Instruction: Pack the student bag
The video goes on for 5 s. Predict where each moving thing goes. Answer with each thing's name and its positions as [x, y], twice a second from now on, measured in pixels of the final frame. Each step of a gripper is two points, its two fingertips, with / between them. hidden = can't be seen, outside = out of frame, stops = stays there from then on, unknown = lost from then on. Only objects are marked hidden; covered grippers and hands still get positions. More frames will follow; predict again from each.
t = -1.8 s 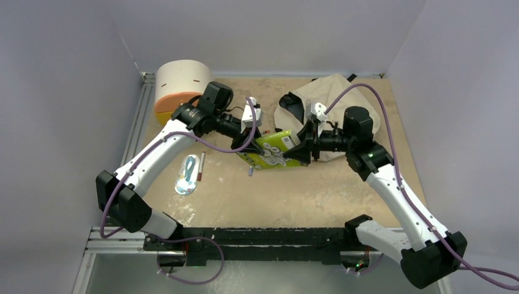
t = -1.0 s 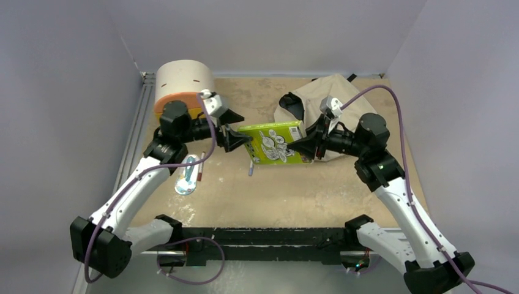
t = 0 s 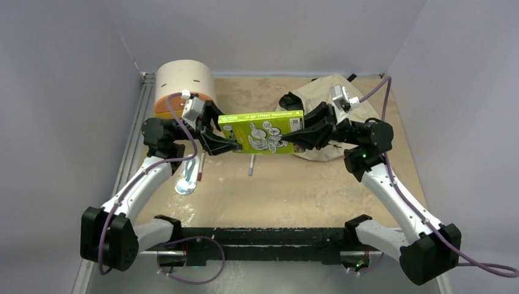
green book: [262, 133] [260, 128] [254, 128] [256, 125] [256, 124] [251, 130] [251, 129] [255, 116] [275, 105] [283, 103] [298, 105]
beige backpack: [328, 118] [328, 118] [328, 118] [328, 118] [328, 118] [328, 118] [328, 118] [327, 117] [323, 115] [321, 114] [318, 114]
robot's left gripper: [243, 128]/[241, 144] [244, 128]/[241, 142] [247, 129]/[244, 142] [247, 132]/[246, 137] [249, 131]/[250, 133] [245, 139]/[247, 139] [244, 137]/[246, 138] [248, 124]/[251, 123] [270, 114]/[273, 113] [280, 109]/[283, 108] [292, 115]/[295, 113]
robot's right gripper: [282, 135]/[282, 129] [279, 130]/[279, 124] [274, 130]/[273, 124] [272, 125]/[272, 119] [293, 93]/[307, 93] [291, 107]/[312, 110] [298, 112]/[315, 113] [315, 107]/[315, 107] [320, 91]/[320, 91] [321, 88]/[321, 88] [319, 85]/[319, 85]

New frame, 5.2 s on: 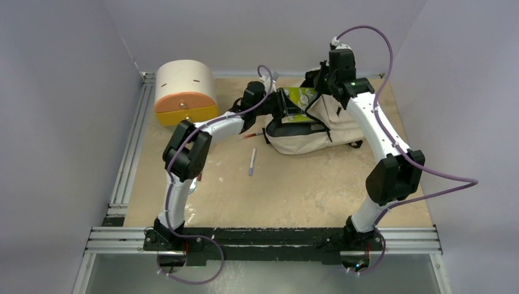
green book: [305, 105] [315, 107] hidden hidden hidden hidden [323, 115] hidden hidden hidden hidden
robot's left gripper: [300, 113]/[303, 111] [312, 115]/[314, 114] [323, 118]/[325, 116] [324, 121]/[328, 118] [318, 123]/[327, 117] [306, 124]/[316, 118] [298, 122]/[310, 117] [303, 120]/[308, 118] [311, 118]/[316, 116] [304, 123]/[316, 120] [286, 120]/[299, 117]

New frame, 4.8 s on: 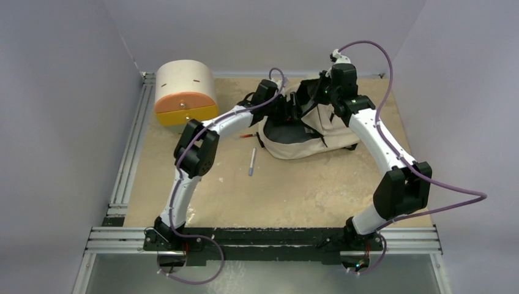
robot's left gripper: [294, 122]/[306, 119] [269, 105]/[283, 106] [263, 115]/[277, 122] [270, 116]/[271, 117] [270, 113]/[270, 113] [269, 108]/[270, 108] [264, 111]/[267, 112] [256, 110]/[260, 111] [253, 106]/[267, 109] [247, 96]/[259, 99] [304, 130]/[316, 135]
robot's right gripper: [311, 92]/[311, 92] [313, 93]/[313, 93] [313, 94]/[313, 94] [314, 95]/[314, 95] [308, 100]/[310, 101] [290, 105]/[300, 105] [300, 110]/[319, 112] [304, 122]/[322, 126] [330, 129]/[346, 139] [348, 132]/[359, 147] [345, 143]/[354, 157]

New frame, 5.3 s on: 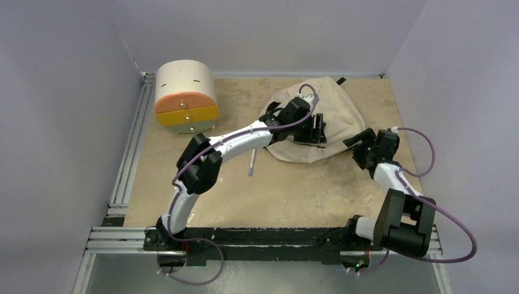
robot's left gripper: [314, 140]/[326, 141] [317, 144]/[328, 145] [323, 142]/[330, 152] [324, 145]/[326, 158] [327, 142]/[326, 155] [327, 146]/[326, 156] [325, 148]/[325, 156] [323, 146]/[323, 153] [323, 147]/[323, 148] stops
robot's right gripper: [345, 141]/[353, 155] [345, 140]/[354, 154] [343, 141]/[352, 154] [343, 141]/[352, 154] [342, 141]/[351, 153] [342, 141]/[351, 153] [341, 141]/[350, 153] [341, 141]/[350, 153] [340, 143]/[350, 156] [332, 148]/[338, 160] [329, 145]/[332, 151]

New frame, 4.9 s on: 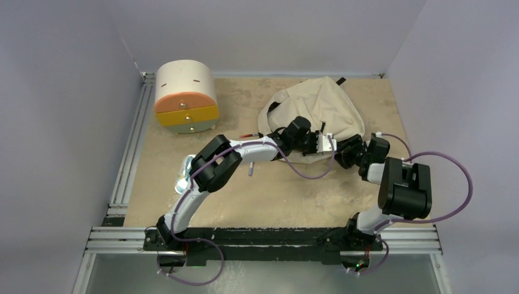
beige backpack: [311, 120] [311, 120] [315, 120] [320, 119] [322, 119] [322, 119] [322, 119] [322, 119] [323, 119] [328, 120] [334, 123]
red pen: [252, 135] [252, 135] hidden hidden hidden hidden hidden hidden hidden hidden [260, 142]
robot's left gripper: [323, 146]/[323, 147] [320, 145]/[320, 146] [306, 139]/[306, 140] [289, 135]/[290, 136] [282, 132]/[283, 133] [286, 131]/[286, 132] [287, 132]/[287, 133] [288, 130]/[288, 131] [287, 132]/[287, 133] [287, 132]/[287, 133] [290, 124]/[291, 125]
robot's right gripper: [329, 144]/[333, 154] [331, 147]/[331, 147] [334, 146]/[334, 146] [340, 145]/[340, 145] [345, 134]/[350, 143] [320, 145]/[327, 158] [312, 135]/[323, 146] [314, 141]/[318, 160] [312, 146]/[313, 158] [322, 152]/[322, 152] [338, 160]/[338, 160]

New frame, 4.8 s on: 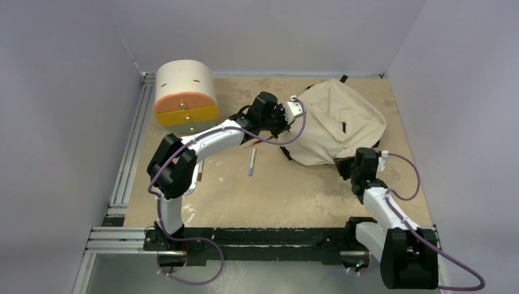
beige backpack: [333, 123] [334, 122] [333, 122] [331, 122] [329, 121] [327, 120] [326, 120] [326, 121] [326, 122] [325, 124] [321, 128]
robot's left gripper: [289, 126]/[290, 127] [290, 118]/[290, 119] [287, 122]/[287, 123] [282, 125]/[282, 126] [281, 116]/[281, 117] [282, 114]/[282, 115] [282, 115]/[283, 116] [284, 114]/[285, 115] [283, 107]/[284, 108] [284, 97]/[285, 98] [288, 101]/[289, 101]
robot's right gripper: [336, 160]/[336, 160] [340, 157]/[340, 157] [336, 151]/[339, 156] [334, 137]/[344, 143] [300, 139]/[315, 140] [283, 130]/[299, 124] [285, 129]/[294, 125] [289, 129]/[289, 129] [289, 134]/[289, 134] [286, 140]/[286, 140] [280, 144]/[281, 144]

